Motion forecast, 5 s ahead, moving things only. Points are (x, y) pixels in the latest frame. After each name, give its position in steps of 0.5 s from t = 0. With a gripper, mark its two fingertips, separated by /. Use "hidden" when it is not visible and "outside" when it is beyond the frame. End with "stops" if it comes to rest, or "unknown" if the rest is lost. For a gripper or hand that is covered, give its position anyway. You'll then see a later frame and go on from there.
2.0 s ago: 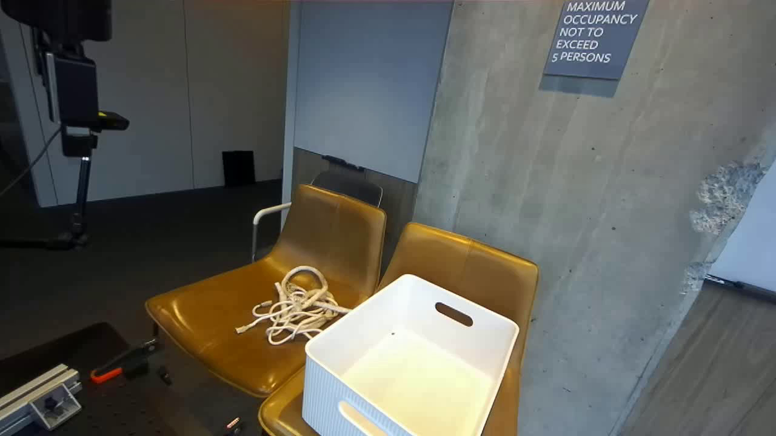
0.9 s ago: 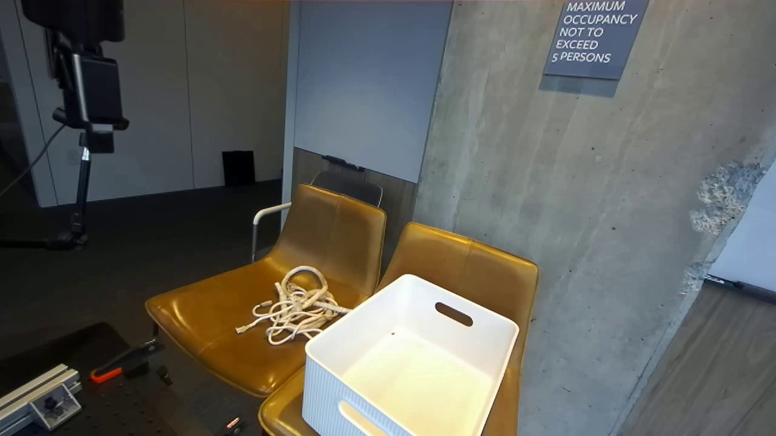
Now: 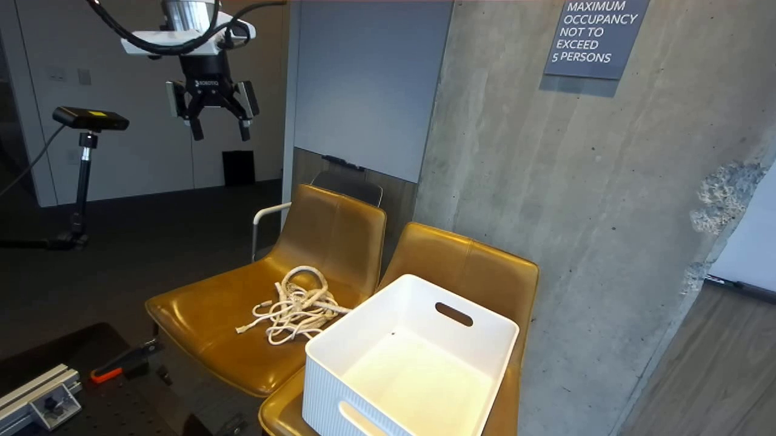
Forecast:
bundle of white ropes: (297, 308) (297, 308) (297, 308) (297, 308) (297, 314) (286, 309) (275, 294) (291, 261) (342, 218) (403, 181) (499, 163)
thin white cord: (291, 317) (291, 317) (291, 317) (291, 317) (291, 319) (282, 317) (272, 305) (286, 287) (326, 263) (371, 240) (438, 216)
gripper: (249, 139)/(205, 139) (300, 181)/(262, 183) (322, 240)/(288, 244) (321, 286)/(289, 291) (317, 308)/(287, 314) (294, 306)/(280, 309) (275, 276)/(270, 277) (300, 213)/(295, 214) (347, 144)/(341, 146) (434, 73)/(427, 78) outside

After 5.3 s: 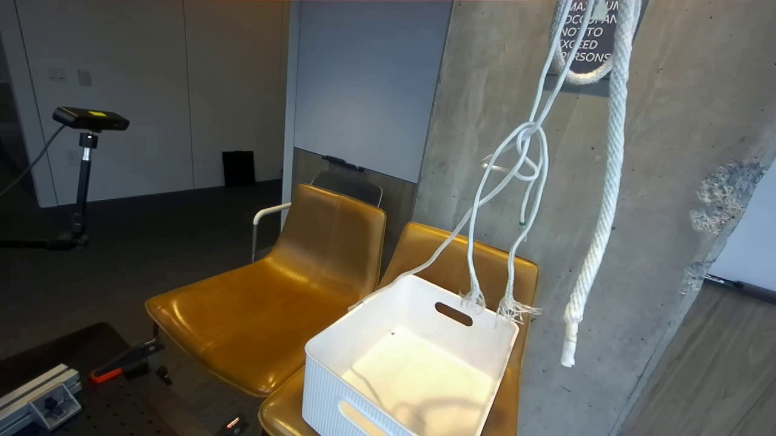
bundle of white ropes: (564, 151) (561, 141) (572, 145) (545, 163) (519, 183) (489, 216) (448, 268) (430, 300) (423, 315) (417, 325) (411, 332)
thin white cord: (483, 200) (500, 194) (508, 201) (498, 235) (486, 270) (459, 309) (421, 347) (411, 362) (410, 365) (410, 368) (410, 371)
gripper: outside outside outside outside (596, 45)/(586, 50) (536, 118)/(527, 121) (489, 194)/(482, 194) (467, 235)/(460, 234) (453, 254)/(446, 253) (438, 280)/(431, 278) (427, 286)/(420, 285)

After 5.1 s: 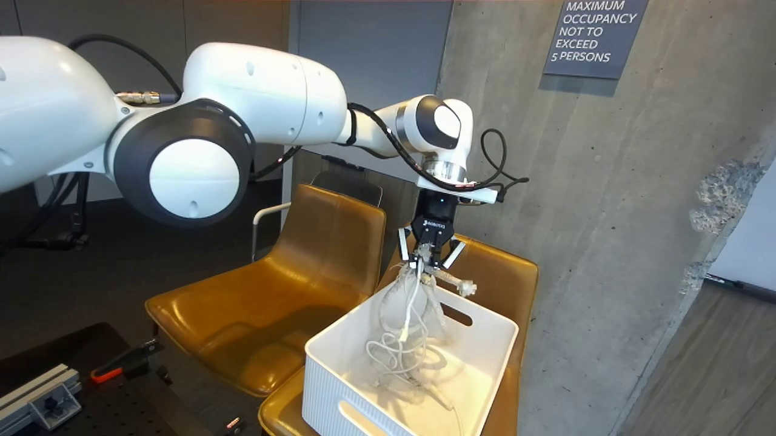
bundle of white ropes: (410, 333) (398, 337) (384, 338) (384, 333) (387, 334) (387, 330) (395, 326) (387, 325) (373, 334) (372, 366) (390, 365)
thin white cord: (410, 372) (403, 380) (398, 390) (394, 396) (393, 401) (390, 405) stops
gripper: (426, 286)/(419, 284) (418, 280)/(411, 278) (400, 274)/(392, 271) (399, 261)/(391, 258) (405, 255)/(397, 251) (406, 238)/(396, 234) (440, 224)/(430, 222) (413, 209)/(404, 209) (375, 244)/(368, 244) (350, 339)/(342, 338) (418, 309)/(410, 310)

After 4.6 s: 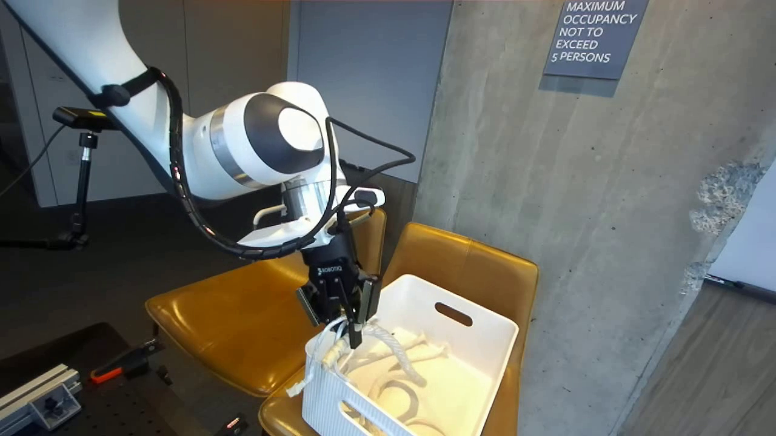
bundle of white ropes: (372, 372) (393, 364) (403, 373) (407, 378) (412, 384) (415, 388) (414, 390) (414, 392) (413, 393) (415, 377) (407, 333)
gripper: (359, 345)/(351, 345) (427, 304)/(419, 305) (429, 320)/(416, 321) (439, 287)/(404, 286) (446, 324)/(401, 321) (410, 380)/(368, 373) (426, 405)/(383, 399) (420, 413)/(388, 408) (413, 410)/(405, 409) (426, 361)/(426, 361) (441, 267)/(441, 267)

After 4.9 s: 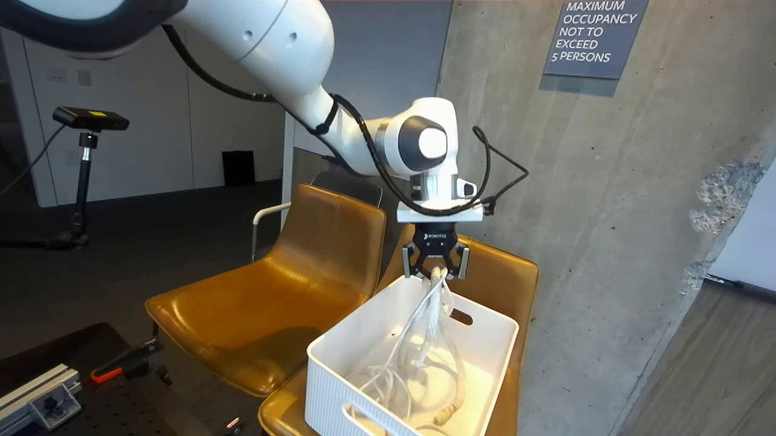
bundle of white ropes: (418, 351) (375, 281) (331, 210) (293, 168) (266, 183) (256, 190) (263, 189) (270, 189) (295, 194) (297, 211) (284, 219)
thin white cord: (388, 406) (388, 399) (387, 393) stops
gripper: (437, 292)/(437, 292) (438, 186)/(438, 186) (371, 101)/(371, 101) (295, 105)/(295, 105) (270, 133)/(270, 133) (221, 131)/(221, 131) (214, 131)/(214, 131) (269, 122)/(269, 122) (308, 129)/(308, 129) (307, 146)/(307, 146) (280, 160)/(280, 160)

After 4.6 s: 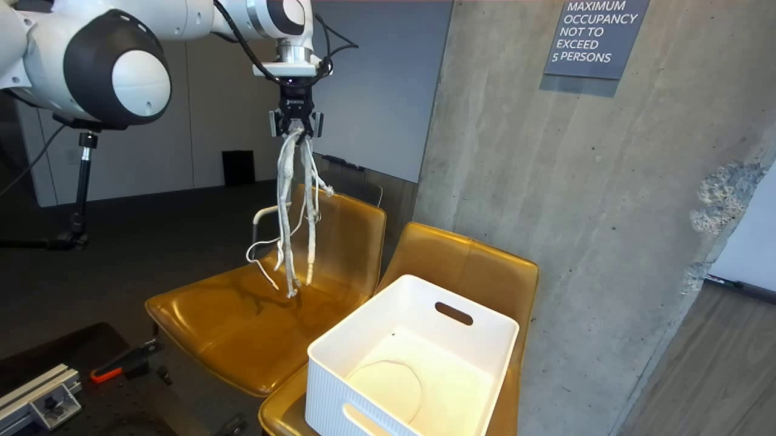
bundle of white ropes: (297, 214) (281, 220) (264, 226) (256, 233) (281, 249) (297, 264) (301, 281) (279, 276) (290, 263) (294, 266) (284, 284)
gripper: (300, 150)/(300, 150) (276, 160)/(276, 160) (259, 170)/(259, 170) (262, 172)/(262, 172) (290, 177)/(290, 177) (309, 200)/(309, 200) (314, 239)/(314, 239) (284, 220)/(284, 220) (309, 198)/(309, 198) (304, 204)/(304, 204) (298, 218)/(288, 217)

